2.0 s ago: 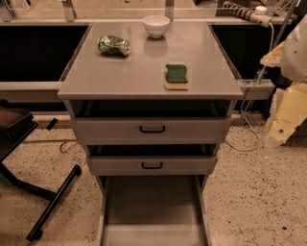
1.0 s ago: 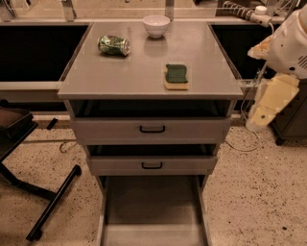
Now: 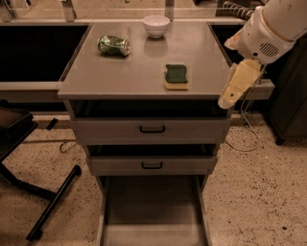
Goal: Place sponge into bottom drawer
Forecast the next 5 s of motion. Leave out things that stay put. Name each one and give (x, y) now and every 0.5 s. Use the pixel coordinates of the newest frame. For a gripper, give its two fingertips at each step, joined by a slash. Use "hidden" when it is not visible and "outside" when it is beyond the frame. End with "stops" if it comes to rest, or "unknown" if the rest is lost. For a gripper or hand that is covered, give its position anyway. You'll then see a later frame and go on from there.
robot gripper: (223, 104)/(225, 44) (206, 100)/(215, 47) (190, 96)/(204, 50) (179, 93)/(196, 52) (176, 92)/(192, 52) (171, 92)/(186, 54) (165, 89)/(180, 54) (161, 83)/(177, 50) (159, 81)/(175, 49) (160, 83)/(176, 52) (161, 84)/(177, 54)

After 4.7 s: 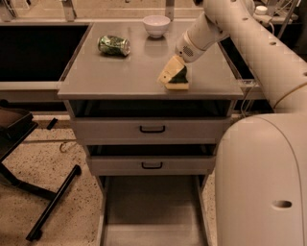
green and yellow sponge: (176, 77) (176, 77) (176, 77) (176, 77) (178, 77) (180, 76) (183, 85) (183, 102) (180, 120) (174, 139) (166, 165)
robot gripper: (161, 83)/(177, 53) (162, 85)/(178, 55) (163, 88)/(179, 58) (163, 89)/(179, 60) (165, 87)/(180, 62) (168, 85)/(181, 63) (169, 95)/(181, 72) (168, 114)/(179, 87) (164, 132)/(176, 103) (158, 150)/(172, 120) (150, 175)/(166, 147)

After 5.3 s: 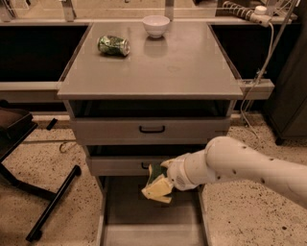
green and yellow sponge: (161, 183) (161, 179) (162, 179) (163, 183) (164, 187) (163, 192) (160, 200) (154, 210) (150, 216) (152, 212) (153, 212)
robot gripper: (145, 192)/(162, 164) (145, 187)/(163, 161) (147, 187)/(165, 161) (149, 190)/(167, 167) (150, 193)/(169, 172) (149, 197)/(169, 178) (147, 204)/(167, 187) (142, 214)/(161, 199) (137, 219)/(157, 205) (140, 214)/(159, 203) (142, 213)/(161, 203)

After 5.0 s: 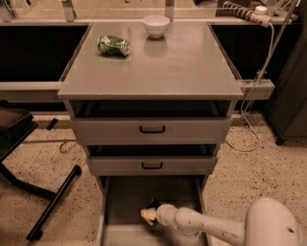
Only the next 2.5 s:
green and yellow sponge: (153, 212) (153, 216) (153, 216) (153, 216) (153, 218) (153, 220)
robot gripper: (142, 213)/(161, 203) (142, 217)/(160, 208) (142, 217)/(160, 208) (142, 217)/(160, 208) (139, 219)/(162, 208) (137, 220)/(163, 208)

